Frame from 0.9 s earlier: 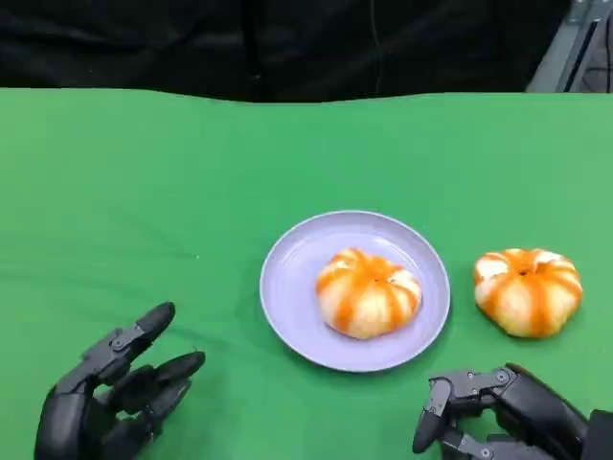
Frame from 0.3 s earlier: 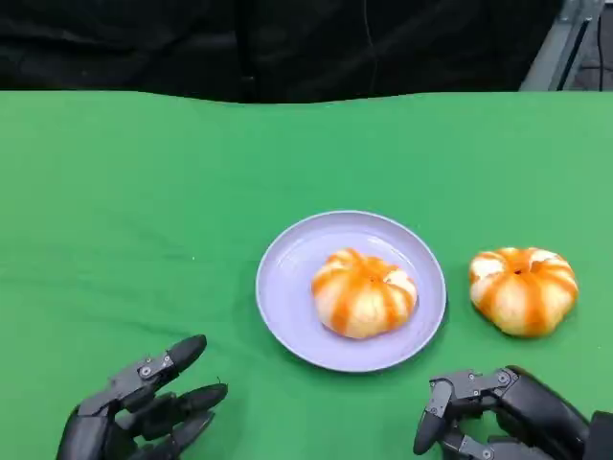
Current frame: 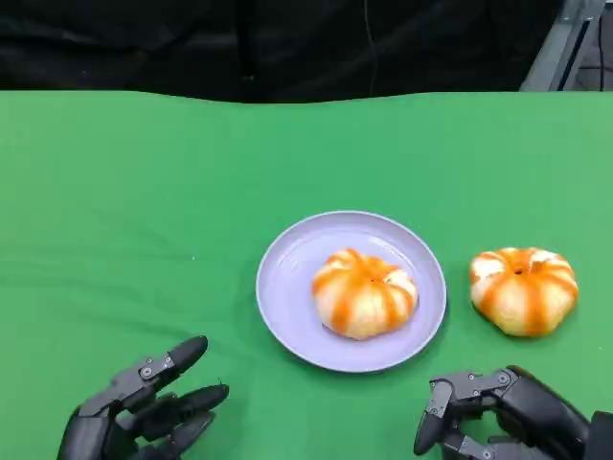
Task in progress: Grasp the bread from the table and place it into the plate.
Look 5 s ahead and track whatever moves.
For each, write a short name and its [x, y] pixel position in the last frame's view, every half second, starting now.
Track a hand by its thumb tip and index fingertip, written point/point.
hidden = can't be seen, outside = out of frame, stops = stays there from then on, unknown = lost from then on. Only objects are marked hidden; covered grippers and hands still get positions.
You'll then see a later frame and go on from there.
left robot hand: [214, 414]/[205, 340] [216, 414]/[207, 340] [216, 411]/[208, 338] [216, 410]/[208, 337] [219, 411]/[211, 338] [223, 414]/[216, 341] [231, 422]/[230, 350] [239, 430]/[243, 358] [242, 426]/[250, 355] [236, 403]/[243, 334] [231, 392]/[238, 325]

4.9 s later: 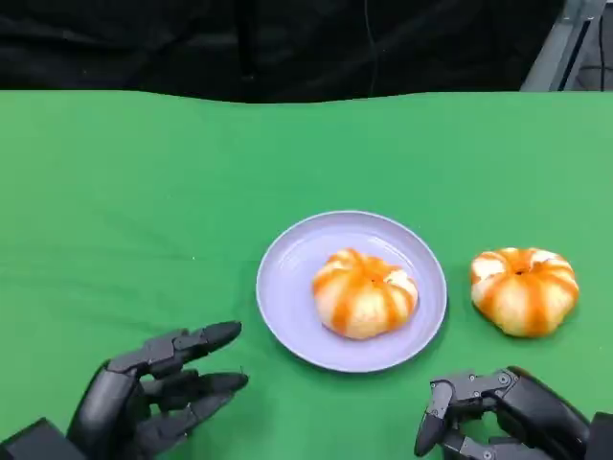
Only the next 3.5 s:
left robot hand: [232, 394]/[239, 327] [229, 386]/[235, 320] [232, 385]/[235, 314] [225, 383]/[234, 333] [218, 380]/[233, 353] [212, 378]/[233, 372] [210, 377]/[232, 376] [208, 377]/[232, 381]

